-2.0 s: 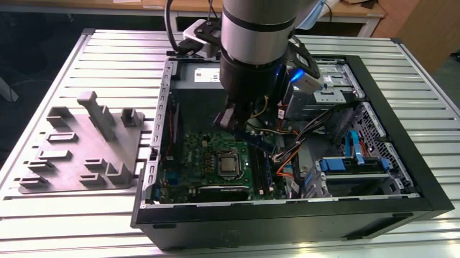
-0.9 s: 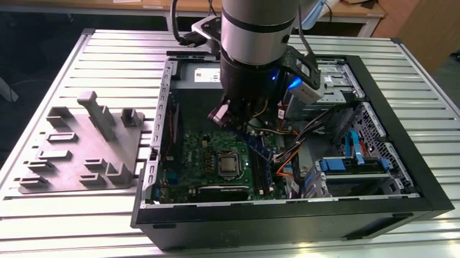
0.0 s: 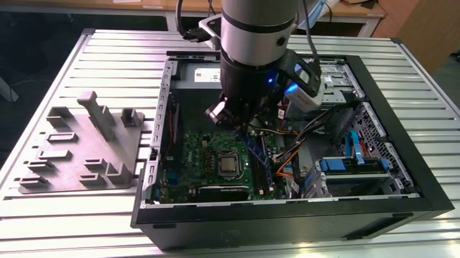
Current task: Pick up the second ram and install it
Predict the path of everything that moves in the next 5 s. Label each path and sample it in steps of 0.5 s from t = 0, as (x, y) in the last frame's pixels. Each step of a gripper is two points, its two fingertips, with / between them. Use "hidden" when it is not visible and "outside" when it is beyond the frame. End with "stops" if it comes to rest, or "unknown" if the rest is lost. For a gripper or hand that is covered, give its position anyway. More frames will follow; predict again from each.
gripper: (241, 131)/(240, 132) (241, 131)/(240, 132) (242, 132)/(241, 132) (242, 132)/(241, 133) (243, 133)/(242, 133) (243, 133)/(242, 134) (243, 133)/(242, 134) (245, 134)/(244, 134) (246, 134)/(245, 134) (247, 134)/(246, 134) (250, 135)/(249, 135)

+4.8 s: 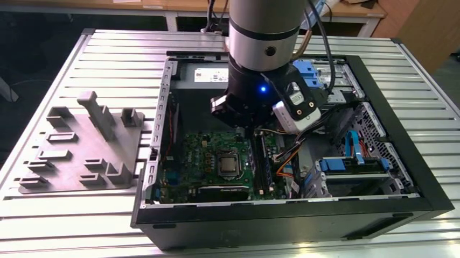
blue RAM stick: (250, 144) (251, 146) (252, 148) (252, 149) (252, 150) (253, 151) (254, 152) (254, 152) stops
gripper: (249, 135)/(248, 135) (251, 136)/(250, 136) (251, 138)/(250, 138) (251, 140)/(250, 140) (251, 141)/(250, 141) (251, 141)/(250, 141) (252, 142)/(251, 142) (253, 143)/(252, 143) (254, 144)/(252, 144) stops

